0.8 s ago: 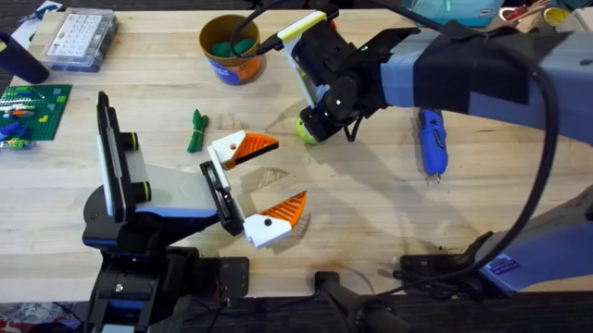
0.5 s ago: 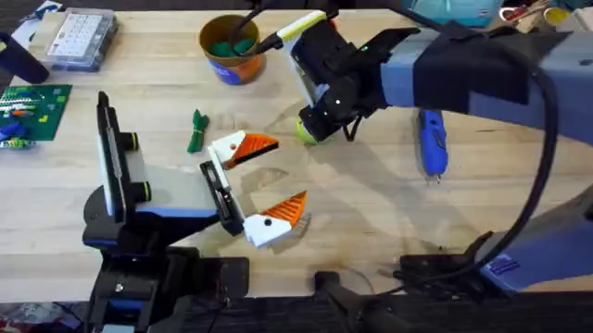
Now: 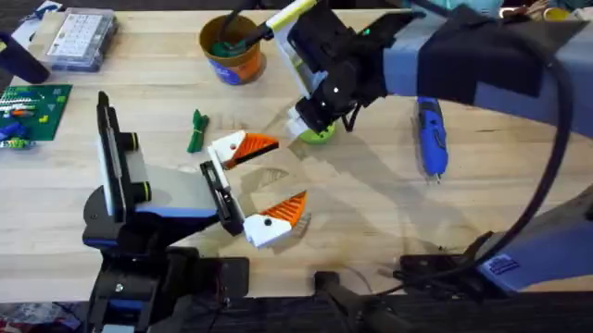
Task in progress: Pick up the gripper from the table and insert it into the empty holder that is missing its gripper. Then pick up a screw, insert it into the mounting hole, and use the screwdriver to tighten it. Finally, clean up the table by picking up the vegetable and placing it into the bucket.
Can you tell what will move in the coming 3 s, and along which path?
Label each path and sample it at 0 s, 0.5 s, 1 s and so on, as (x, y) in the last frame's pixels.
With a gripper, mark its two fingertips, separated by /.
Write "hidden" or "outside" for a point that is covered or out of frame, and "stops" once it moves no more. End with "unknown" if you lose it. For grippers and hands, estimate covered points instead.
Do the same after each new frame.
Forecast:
robot's right gripper: (301, 129)/(330, 107) (311, 140)/(342, 114) (314, 144)/(347, 119) (318, 140)/(354, 117) (309, 143)/(341, 122) (314, 137)/(333, 124) (322, 133)/(326, 131)

